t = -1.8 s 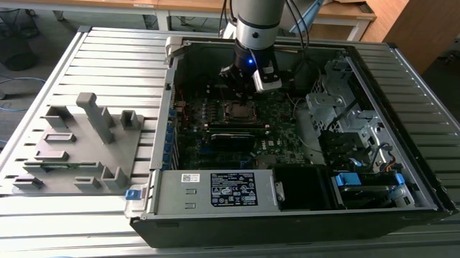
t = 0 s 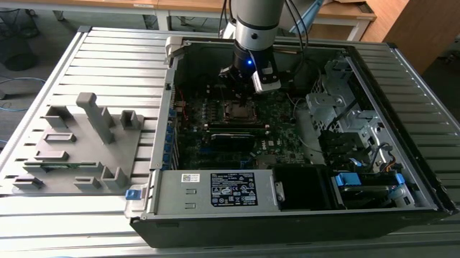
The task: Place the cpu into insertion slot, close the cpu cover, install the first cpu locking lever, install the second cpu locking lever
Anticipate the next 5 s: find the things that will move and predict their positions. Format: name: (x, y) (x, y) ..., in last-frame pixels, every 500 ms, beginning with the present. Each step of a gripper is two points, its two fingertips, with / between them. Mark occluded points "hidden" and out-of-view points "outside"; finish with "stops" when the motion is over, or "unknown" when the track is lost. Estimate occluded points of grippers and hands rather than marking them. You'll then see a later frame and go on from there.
gripper: (245, 105)/(245, 104) (245, 105)/(244, 104) (245, 105)/(244, 104) (244, 105)/(244, 105) (241, 105)/(241, 105) (240, 106)/(239, 106) (236, 107)/(236, 107) (234, 108)/(234, 108) stops

